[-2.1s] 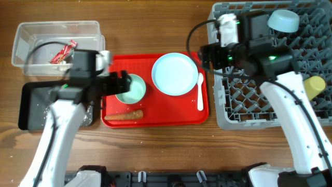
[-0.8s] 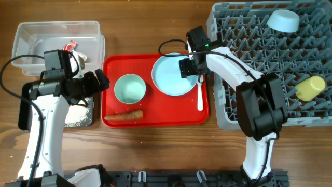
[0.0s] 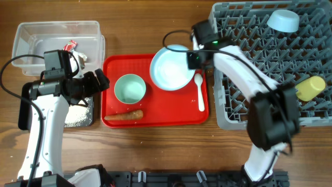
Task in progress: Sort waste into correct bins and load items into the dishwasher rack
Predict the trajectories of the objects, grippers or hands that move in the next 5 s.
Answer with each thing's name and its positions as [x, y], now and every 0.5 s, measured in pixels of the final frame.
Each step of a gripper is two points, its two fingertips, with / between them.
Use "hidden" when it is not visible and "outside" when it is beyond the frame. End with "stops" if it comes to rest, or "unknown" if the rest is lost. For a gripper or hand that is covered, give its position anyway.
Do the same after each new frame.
light blue plate: [172, 68] [241, 25] hidden hidden [228, 36] [228, 36] [228, 36] hidden [228, 36] stops
mint green bowl: [130, 89] [130, 89] [130, 89] [130, 89] [130, 89] [131, 89] [134, 91] [191, 44] [302, 28] [286, 38] [276, 29]
robot's right gripper: [196, 61]/[196, 60] [287, 22]/[287, 22] [274, 32]/[274, 32] [232, 36]/[243, 35] [193, 43]/[220, 34] [145, 77]/[159, 70] [146, 91]/[147, 90] [190, 46]/[191, 46] [320, 33]/[320, 33] [291, 42]/[294, 42] [255, 38]/[272, 39]

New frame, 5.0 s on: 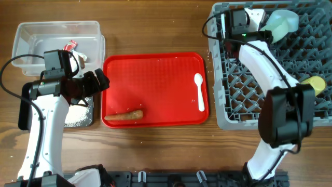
mint green bowl: [275, 29] [280, 46] [278, 45] hidden hidden [298, 39] [292, 36] [285, 43] [277, 50] [266, 59] [266, 60]
robot's right gripper: [254, 37]/[272, 38] [261, 35]/[281, 41] [287, 40]/[303, 52] [306, 49]/[306, 49] [325, 39]/[326, 39] [309, 37]/[309, 37] [300, 31]/[301, 31] [283, 36]/[298, 32] [267, 42]/[289, 37] [229, 54]/[250, 51] [183, 86]/[198, 83]

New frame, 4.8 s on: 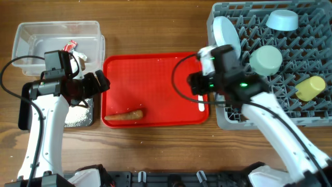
white plastic spoon: [200, 92] [195, 93] [192, 96] [193, 100] [198, 97] [215, 90] [229, 87] hidden [224, 90] stops
carrot: [125, 116] [125, 116] [125, 116] [125, 116] [125, 116] [125, 116] [125, 116] [125, 116] [125, 114] [128, 109] [106, 94]
robot's left gripper: [86, 94]/[109, 83] [86, 94]/[109, 83] [86, 94]/[109, 83] [86, 94]/[109, 83] [86, 94]/[109, 83] [86, 94]/[109, 83] [86, 94]/[109, 83] [114, 101]/[133, 84] [121, 123]/[133, 102] [127, 109]/[129, 105] [104, 90]/[105, 89]
robot's right gripper: [188, 80]/[205, 75] [186, 90]/[201, 89] [188, 97]/[193, 96] [194, 105]/[197, 105] [195, 102]/[198, 102] [227, 88]/[231, 88] [226, 90]/[238, 89] [229, 78]/[252, 80] [228, 81]/[252, 83] stops

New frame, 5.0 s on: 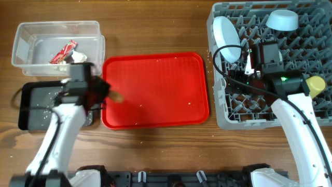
carrot: [106, 94] [63, 111] [62, 112] hidden [62, 112] stops
robot's left gripper: [104, 90]/[105, 89] [60, 113]/[61, 109] [57, 98]/[69, 76] [94, 113]/[120, 105] [79, 118]/[109, 116] [78, 118]/[109, 116] [79, 118]/[109, 116] [79, 118]/[109, 116] [79, 118]/[109, 116] [78, 119]/[108, 116] [88, 99]/[112, 96]
robot's right gripper: [229, 82]/[252, 84] [229, 82]/[252, 84] [211, 68]/[236, 65] [222, 94]/[249, 96] [234, 108]/[262, 107] [234, 109]/[263, 109] [236, 97]/[265, 93] [222, 101]/[250, 94] stops

